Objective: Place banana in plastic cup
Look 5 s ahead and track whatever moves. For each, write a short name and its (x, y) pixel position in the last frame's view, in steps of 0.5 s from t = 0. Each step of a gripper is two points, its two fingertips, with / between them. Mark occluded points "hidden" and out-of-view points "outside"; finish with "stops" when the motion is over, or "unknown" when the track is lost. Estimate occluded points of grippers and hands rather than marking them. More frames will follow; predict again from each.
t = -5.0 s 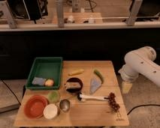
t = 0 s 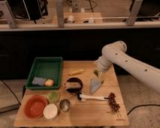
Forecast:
robot's right gripper: (99, 82)/(94, 66) (96, 81)/(91, 66) (93, 80)/(88, 65) (90, 79)/(85, 65) (87, 79)/(82, 65) (85, 78)/(80, 65) (83, 78)/(78, 65) (82, 78)/(77, 65) (81, 78)/(76, 66) (80, 79)/(76, 66) (80, 79)/(76, 67)

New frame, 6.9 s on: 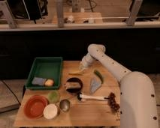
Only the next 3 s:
robot's right gripper: (79, 73)/(79, 72) (80, 72)/(79, 70) (79, 76)/(75, 67) (79, 78)/(74, 66) (79, 78)/(75, 66) (79, 79)/(74, 67) (78, 80)/(74, 69)

